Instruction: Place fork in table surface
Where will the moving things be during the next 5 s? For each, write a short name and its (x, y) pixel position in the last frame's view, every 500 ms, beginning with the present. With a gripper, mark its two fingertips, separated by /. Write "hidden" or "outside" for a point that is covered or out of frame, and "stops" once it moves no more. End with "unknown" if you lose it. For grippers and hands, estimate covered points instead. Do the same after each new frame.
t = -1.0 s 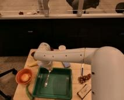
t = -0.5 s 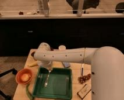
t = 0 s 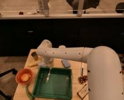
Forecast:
silver fork: (49, 75) (51, 71) (52, 69) (53, 68) (53, 68) (52, 67) (53, 66) (53, 65) (53, 64) (54, 63) (54, 63)
robot gripper: (50, 68)/(52, 68) (51, 65)/(53, 65) (53, 63)/(55, 63) (54, 62)/(56, 63) (54, 62)/(56, 63) (55, 62)/(57, 62) (56, 61)/(58, 62) (56, 60)/(58, 61) (57, 60)/(59, 61) (58, 60)/(60, 60) (58, 59)/(60, 60)

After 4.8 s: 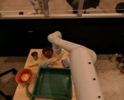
robot gripper: (58, 59)/(60, 60) (58, 59)/(60, 60) (58, 60)/(60, 60) (58, 60)/(60, 61) (57, 60)/(59, 61) (57, 60)/(59, 61) (57, 60)/(59, 61) (57, 60)/(59, 61) (55, 60)/(60, 61) (53, 61)/(62, 61) (53, 61)/(63, 61)

